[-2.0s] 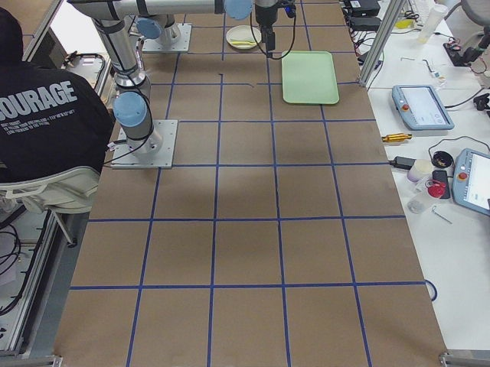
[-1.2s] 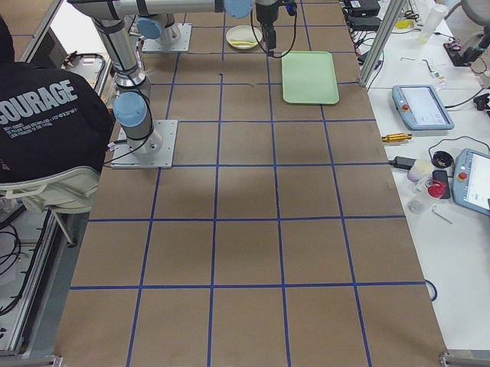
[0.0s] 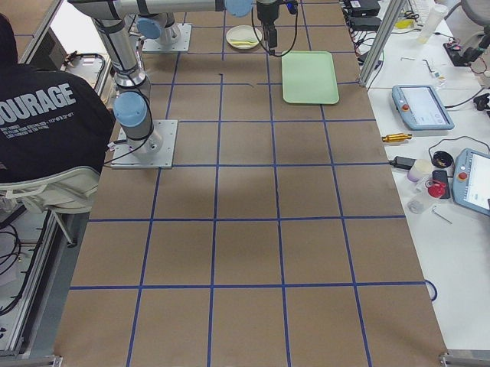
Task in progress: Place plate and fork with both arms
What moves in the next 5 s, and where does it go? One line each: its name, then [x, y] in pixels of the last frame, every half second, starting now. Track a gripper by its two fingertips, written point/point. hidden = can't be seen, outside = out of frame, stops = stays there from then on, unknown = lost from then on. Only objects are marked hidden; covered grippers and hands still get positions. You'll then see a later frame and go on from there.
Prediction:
white round plate: [243, 37] [243, 37] [243, 37] [243, 37] [243, 37] [246, 36] [253, 32] [260, 29] [279, 35] [305, 53] [313, 69]
yellow fork: [243, 42] [243, 42] [243, 42] [243, 42] [243, 42] [246, 41] [253, 38] [260, 35] [278, 42] [305, 60] [313, 75]
robot's left gripper: outside/[261, 5] outside/[261, 6] outside/[260, 6] [254, 1]/[255, 10] [244, 10]/[245, 17] [240, 21]/[242, 27] [240, 29]/[241, 31] [248, 24]/[248, 24] [276, 22]/[277, 22] [305, 47]/[305, 47] [310, 58]/[311, 59]

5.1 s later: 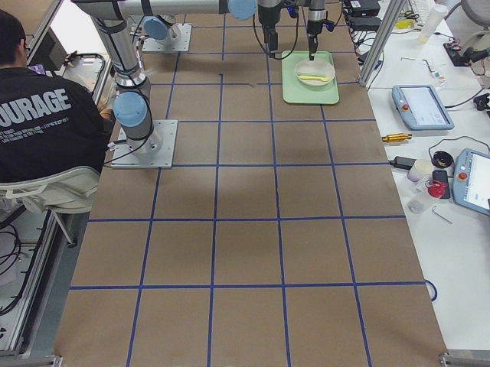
robot's left gripper: [310, 58]/[311, 59] [299, 33]/[300, 39] outside/[273, 7] outside outside/[247, 2] stops
robot's right gripper: [267, 44]/[272, 57] [267, 44]/[272, 57] [267, 44]/[272, 58] [269, 44]/[273, 57] [275, 40]/[278, 54] [290, 52]/[291, 66] [309, 64]/[310, 76] [314, 67]/[315, 78] [311, 71]/[312, 79] [309, 75]/[310, 82] [309, 74]/[309, 80]

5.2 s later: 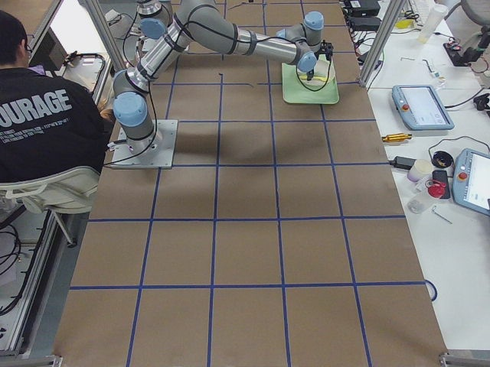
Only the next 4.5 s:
yellow fork: [314, 78] [314, 78] [314, 78] [314, 78] [314, 79] [314, 81] [314, 88] [315, 95] stops
robot's right gripper: [308, 74]/[309, 80] [308, 75]/[308, 81] [308, 74]/[309, 80] [307, 76]/[308, 81] [306, 78]/[307, 82] [307, 76]/[308, 79] [309, 83]/[310, 86] [305, 95]/[306, 98] [303, 79]/[307, 89] [283, 51]/[288, 65]

